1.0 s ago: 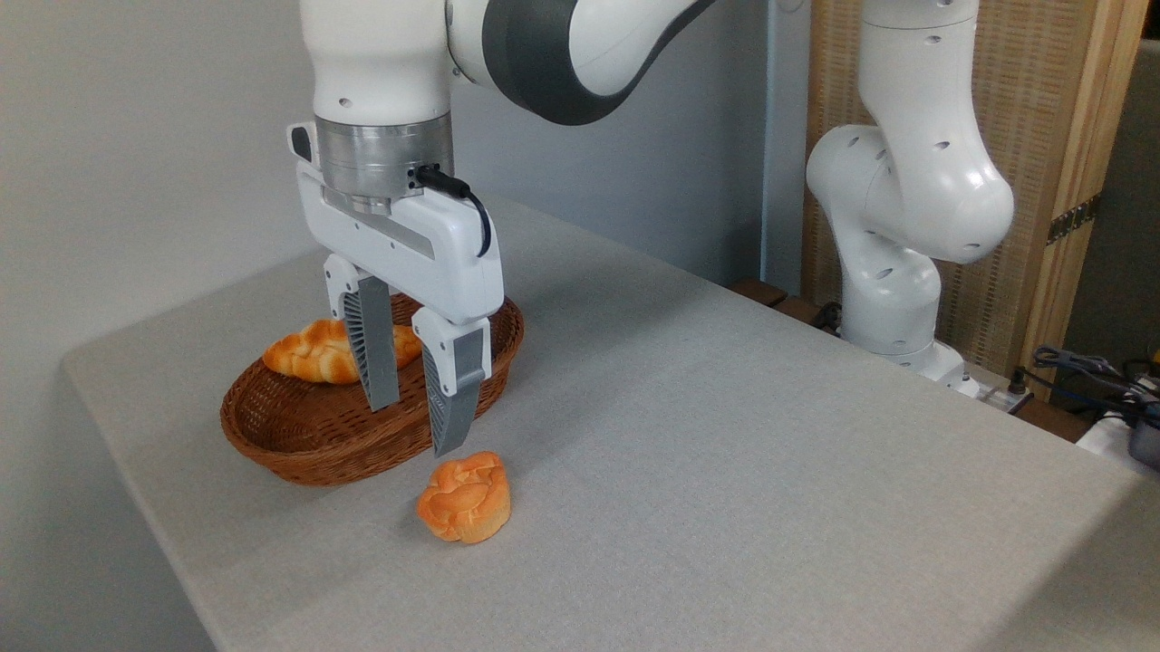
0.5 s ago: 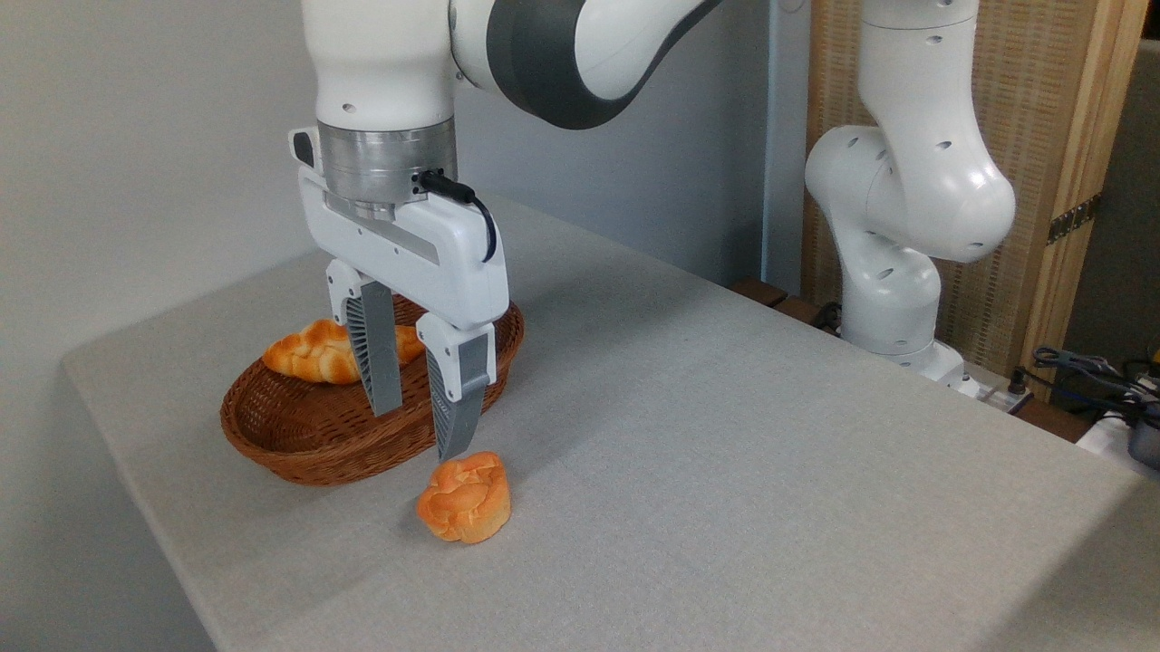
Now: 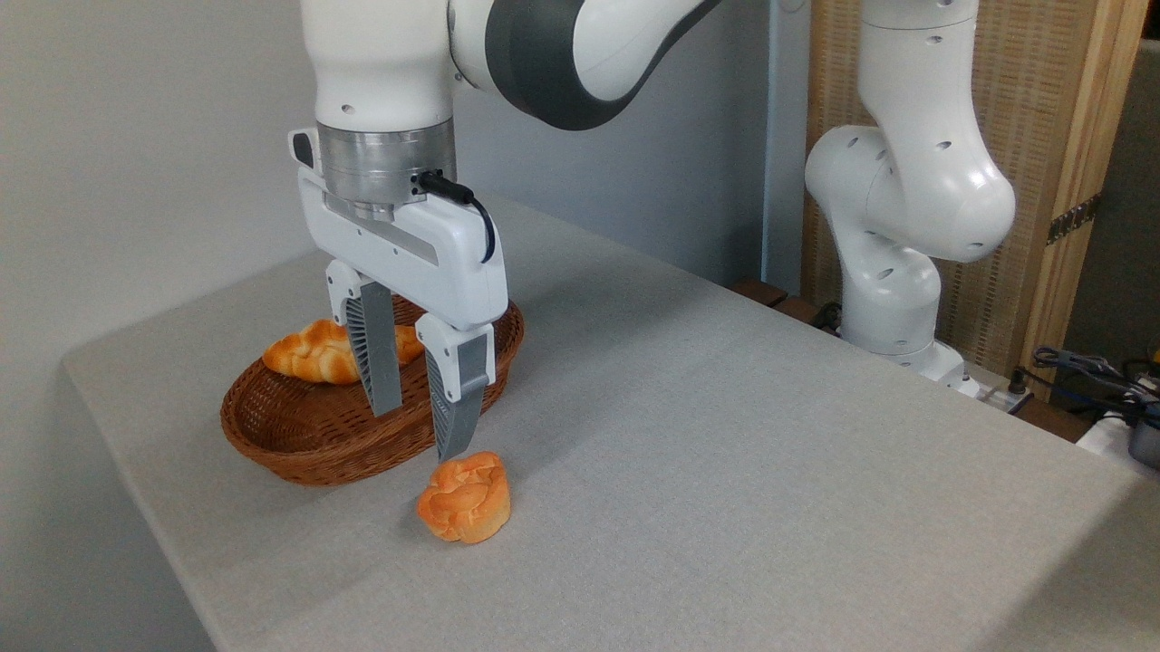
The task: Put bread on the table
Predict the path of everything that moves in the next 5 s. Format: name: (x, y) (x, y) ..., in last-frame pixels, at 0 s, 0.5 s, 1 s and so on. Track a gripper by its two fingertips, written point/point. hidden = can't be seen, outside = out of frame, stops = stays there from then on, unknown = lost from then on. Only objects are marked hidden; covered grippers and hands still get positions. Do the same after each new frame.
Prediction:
robot gripper: (449, 458)/(386, 413) (427, 437)/(374, 392) (386, 372)/(370, 333) (376, 344)/(381, 300) (369, 354)/(380, 307) (366, 369)/(377, 321) (364, 384)/(375, 334) (363, 390)/(372, 348) (362, 384)/(368, 355) (352, 374)/(356, 346) (369, 373)/(367, 348)

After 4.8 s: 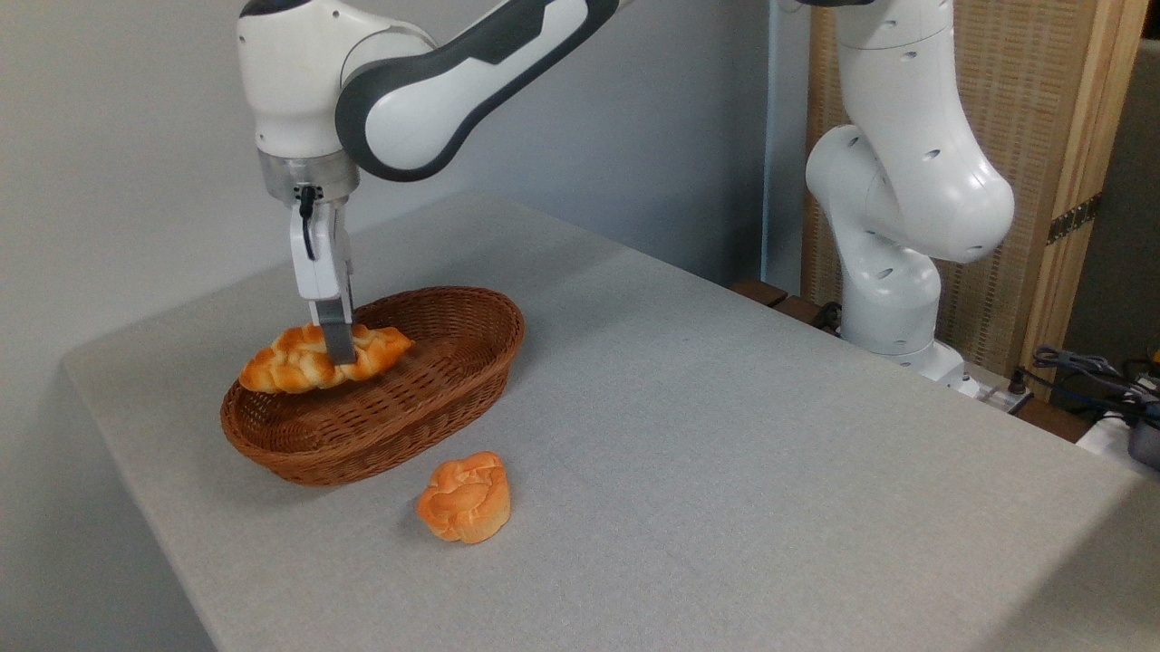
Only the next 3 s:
long braided bread: (323, 359) (384, 388) (443, 426) (457, 468) (450, 482) stops
robot gripper: (343, 364)/(344, 339) (409, 386)/(401, 363) (473, 418)/(455, 395) (493, 463)/(470, 439) (494, 478)/(457, 441) (472, 466)/(423, 418) (448, 453)/(397, 402)

